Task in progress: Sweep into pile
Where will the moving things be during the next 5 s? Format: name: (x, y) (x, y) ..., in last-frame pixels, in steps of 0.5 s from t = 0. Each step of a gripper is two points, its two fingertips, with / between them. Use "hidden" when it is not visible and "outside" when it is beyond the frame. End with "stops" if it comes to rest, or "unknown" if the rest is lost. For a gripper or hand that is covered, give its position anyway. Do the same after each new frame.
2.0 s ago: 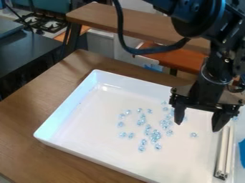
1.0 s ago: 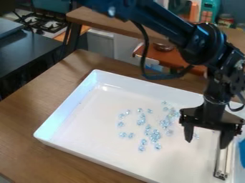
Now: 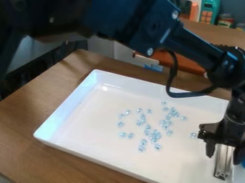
silver aluminum bar: (224, 152) (224, 152) (211, 149) (178, 140) (145, 132) (120, 125) (127, 125) (135, 125) (161, 127) (190, 130) (211, 131)
light blue crystal beads: (151, 126) (151, 126) (147, 125) (139, 122) (130, 120) (122, 117) (115, 115) (108, 113) stops
white rectangular tray: (147, 134) (147, 134) (147, 133) (148, 132) (148, 130) stops
black robot gripper: (210, 157)/(236, 164) (218, 157)/(233, 161) (205, 153)/(220, 157) (172, 142)/(186, 146) (140, 131)/(152, 135) (115, 122)/(127, 126) (123, 122)/(134, 126) (130, 122)/(142, 126) (155, 125)/(167, 129) (184, 128)/(197, 133) (204, 131)/(218, 136)

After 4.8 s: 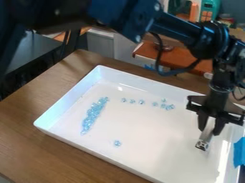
silver aluminum bar: (208, 131) (215, 132) (221, 132) (227, 133) (199, 126) (164, 116) (144, 102) (165, 107) (174, 118) (174, 121) (159, 116)
black robot gripper: (202, 131)/(216, 135) (208, 131)/(222, 136) (214, 132)/(228, 137) (220, 133)/(235, 137) (193, 125)/(206, 128) (158, 114)/(170, 117) (138, 102)/(150, 104) (159, 105)/(172, 107) (168, 117)/(181, 120) (168, 121)/(181, 124) (153, 115)/(165, 117)

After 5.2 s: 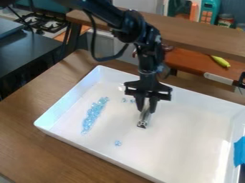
silver aluminum bar: (146, 112) (128, 108) (113, 108) (99, 111) (111, 115) (133, 134) (134, 138) (103, 130) (83, 123) (101, 115) (134, 107)
light blue crystal beads: (102, 112) (99, 111) (96, 110) (89, 111) (88, 111) (88, 111) (88, 111) (84, 112) (80, 112) stops
black robot gripper: (140, 111)/(152, 113) (122, 108)/(133, 109) (107, 107)/(119, 107) (93, 111)/(106, 111) (105, 115)/(118, 116) (127, 133)/(140, 135) (128, 137)/(140, 140) (96, 128)/(109, 131) (77, 120)/(89, 124) (96, 114)/(108, 117) (127, 107)/(140, 109)

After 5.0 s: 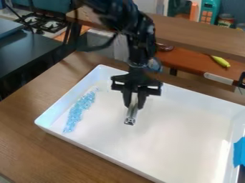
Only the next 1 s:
silver aluminum bar: (134, 107) (135, 104) (133, 102)
black robot gripper: (127, 107)/(140, 109) (129, 104)/(141, 106) (127, 103)/(139, 104)

